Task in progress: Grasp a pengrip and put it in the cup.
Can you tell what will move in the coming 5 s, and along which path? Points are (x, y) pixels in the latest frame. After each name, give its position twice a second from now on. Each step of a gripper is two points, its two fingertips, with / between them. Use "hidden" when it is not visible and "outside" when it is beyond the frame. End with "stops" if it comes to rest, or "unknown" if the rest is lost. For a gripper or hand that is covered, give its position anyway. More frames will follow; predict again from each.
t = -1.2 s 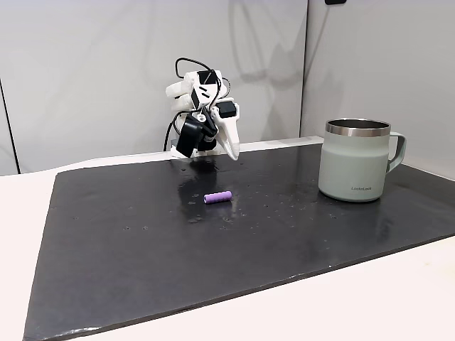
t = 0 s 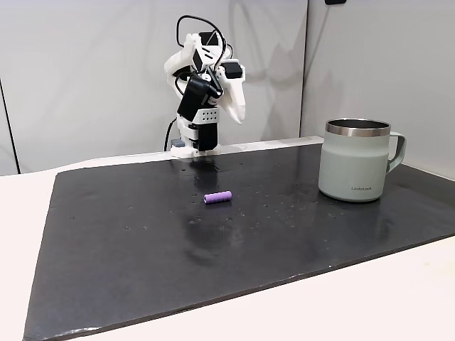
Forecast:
purple pen grip: (218, 197) (218, 197) (218, 197) (218, 197) (218, 197) (218, 197) (218, 198) (220, 183) (225, 110) (244, 71) (296, 67)
white robot gripper: (242, 120)/(240, 124) (232, 112)/(231, 116) (218, 114)/(217, 117) (219, 144)/(214, 144) (219, 175)/(211, 171) (219, 203)/(208, 196) (215, 205)/(209, 200) (213, 186)/(210, 184) (218, 112)/(215, 111) (236, 71)/(232, 74) (290, 69)/(286, 72)

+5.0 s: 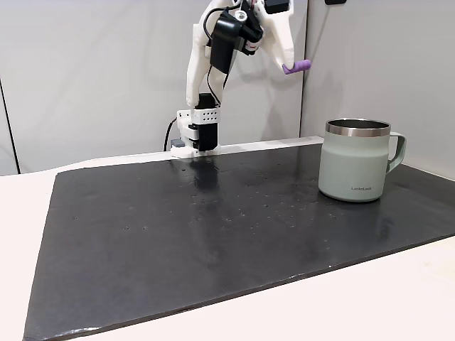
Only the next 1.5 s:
white robot gripper: (290, 69)/(286, 72) (323, 63)/(309, 76) (355, 58)/(332, 81) (387, 52)/(355, 85)

